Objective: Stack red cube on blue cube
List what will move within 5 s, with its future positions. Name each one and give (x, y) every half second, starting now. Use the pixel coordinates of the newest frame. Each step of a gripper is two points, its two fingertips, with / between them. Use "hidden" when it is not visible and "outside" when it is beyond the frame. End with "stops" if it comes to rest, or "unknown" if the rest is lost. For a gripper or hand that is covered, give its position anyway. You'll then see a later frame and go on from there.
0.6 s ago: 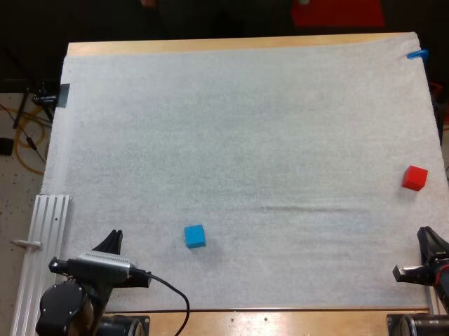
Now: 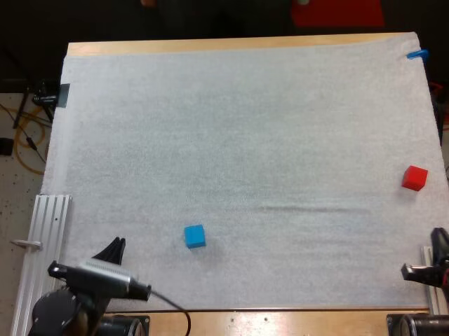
red cube: (415, 178) (415, 178) (415, 178) (415, 178) (415, 178) (414, 178) (412, 177) (407, 174) (403, 171) hidden hidden
robot's left gripper: (120, 243)/(120, 243) (137, 250)/(137, 250) (163, 256)/(163, 256) (164, 255)/(164, 255) (164, 255)/(164, 255) (164, 255)/(164, 255) (166, 257)/(166, 257) (166, 257)/(166, 257) (141, 255)/(141, 255) (123, 269)/(123, 269) (123, 269)/(123, 269)
robot's right gripper: (437, 233)/(437, 233) outside outside (430, 185)/outside (417, 162)/outside (411, 167)/(447, 167) (407, 174)/(434, 174) (418, 165)/(437, 164) (396, 167)/(416, 160) (318, 193)/(334, 180) (247, 189)/(259, 173)

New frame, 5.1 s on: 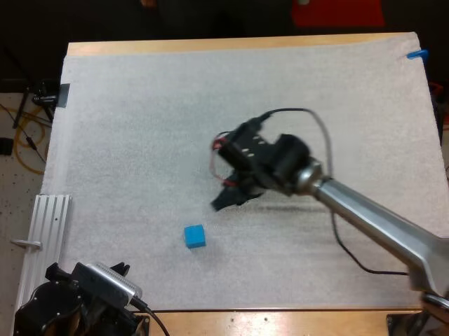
robot's left gripper: (123, 269)/(123, 269) (123, 269)/(123, 269) (123, 269)/(123, 269) (123, 269)/(123, 269) (123, 269)/(123, 269) (123, 247)/(123, 247) (131, 171)/(131, 171) (110, 141)/(110, 141) (110, 143)/(110, 143) (99, 190)/(99, 190) (95, 246)/(95, 246)
robot's right gripper: (232, 190)/(244, 174) (192, 228)/(199, 209) (184, 236)/(189, 218) (184, 236)/(190, 218) (182, 237)/(189, 212) (197, 205)/(209, 180) (264, 113)/(285, 96) (365, 94)/(393, 85) (447, 117)/outside outside (448, 230)/outside

